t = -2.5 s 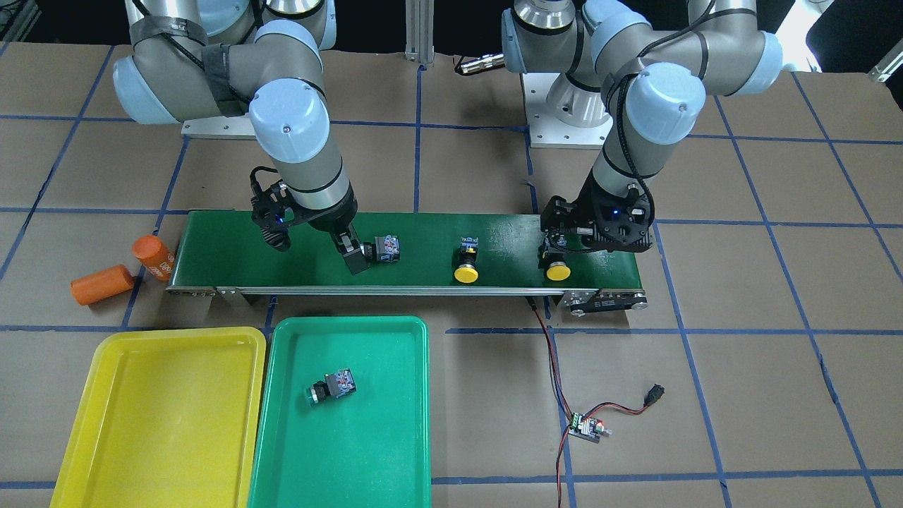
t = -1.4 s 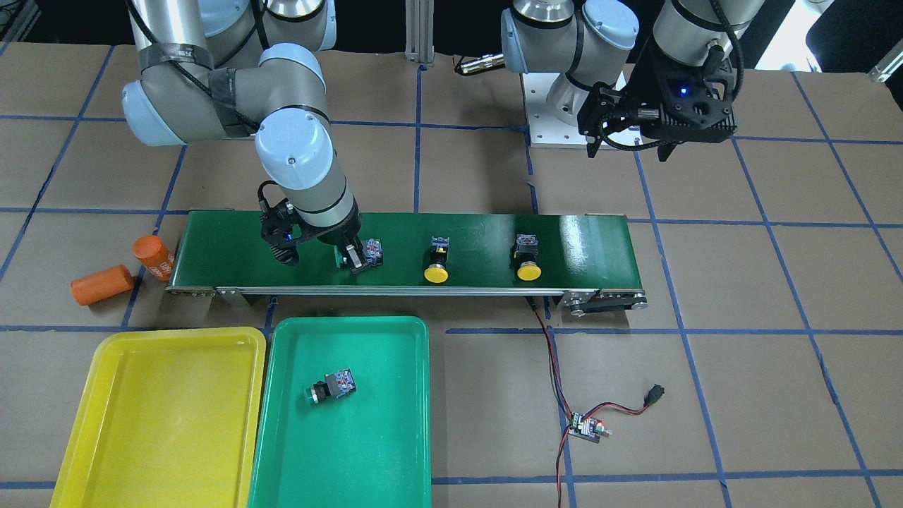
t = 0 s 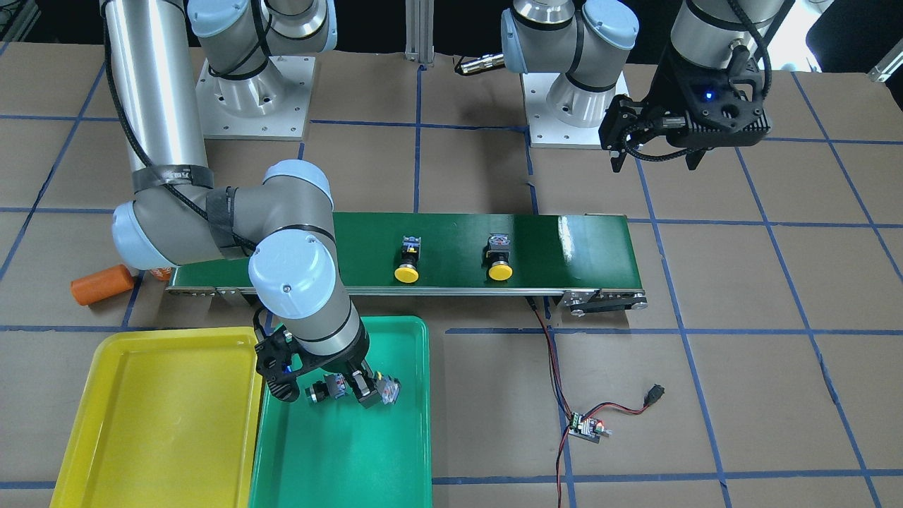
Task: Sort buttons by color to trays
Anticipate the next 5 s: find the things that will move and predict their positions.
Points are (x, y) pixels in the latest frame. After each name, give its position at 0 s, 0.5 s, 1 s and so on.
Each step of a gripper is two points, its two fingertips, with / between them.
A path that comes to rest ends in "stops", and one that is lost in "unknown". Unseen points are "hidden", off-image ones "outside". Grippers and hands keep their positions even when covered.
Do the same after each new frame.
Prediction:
green push button: (377, 388) (375, 396) (374, 404) stops
yellow push button: (408, 260) (396, 260) (384, 260) (372, 260) (362, 260) (351, 260) (341, 260) (331, 260) (321, 260) (303, 268) (261, 303)
yellow push button: (498, 257) (487, 257) (475, 257) (464, 257) (454, 257) (444, 257) (434, 257) (424, 257) (413, 257) (403, 257) (395, 256)
robot's left gripper: (685, 167)/(617, 168) (688, 167)/(620, 169) (690, 166)/(621, 167) (686, 165)/(617, 166) (682, 163)/(615, 164) (675, 164)/(608, 163) (669, 166)/(603, 164) (667, 166)/(601, 163) stops
robot's right gripper: (372, 397)/(352, 357) (340, 335)/(299, 296) (311, 232)/(253, 210) (323, 216)/(267, 199) (325, 214)/(267, 204) (330, 211)/(274, 202) (344, 223)/(292, 216) (354, 234)/(303, 227) (346, 246)/(308, 240) (330, 247)/(312, 243) (279, 289)/(260, 284)

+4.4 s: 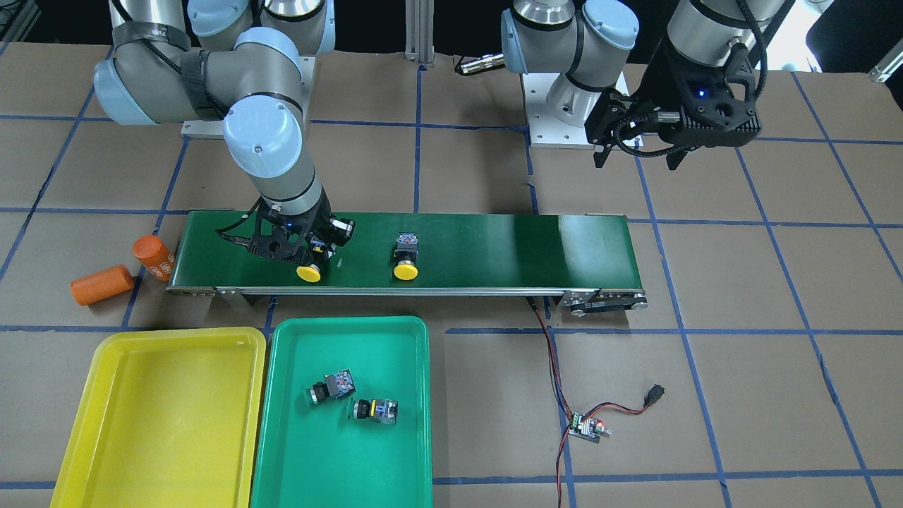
yellow push button: (313, 260) (272, 295) (228, 336) (180, 393) (166, 417) (173, 419) stops
yellow push button: (405, 257) (397, 256) (387, 255) (376, 255) (365, 255) (355, 255) (344, 255) (334, 256) (325, 256) (317, 256) (306, 258)
robot's right gripper: (332, 246)/(315, 242) (294, 273)/(276, 267) (232, 356)/(212, 350) (196, 394)/(176, 389) (189, 384)/(150, 375) (220, 285)/(156, 275) (264, 196)/(204, 190) (294, 211)/(237, 207) (319, 249)/(265, 245) (330, 259)/(278, 255) (320, 261)/(291, 257)

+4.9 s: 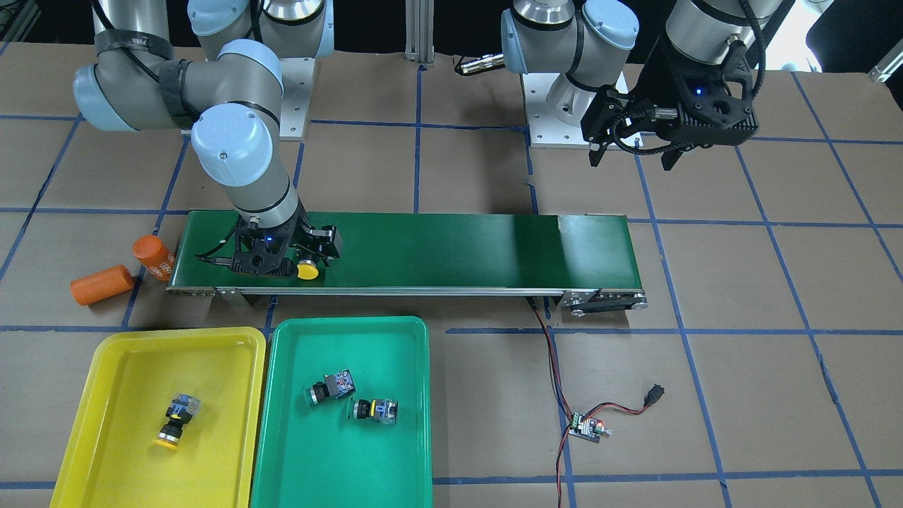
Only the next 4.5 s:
yellow push button: (309, 257) (287, 268) (264, 293) (238, 348) (212, 402) (207, 415) stops
robot's right gripper: (322, 261)/(288, 257) (311, 258)/(290, 255) (269, 307)/(245, 302) (212, 397)/(187, 391) (207, 412)/(173, 404) (209, 355)/(145, 341) (251, 202)/(180, 193) (270, 139)/(200, 133) (269, 141)/(202, 133) (246, 137)/(179, 127)

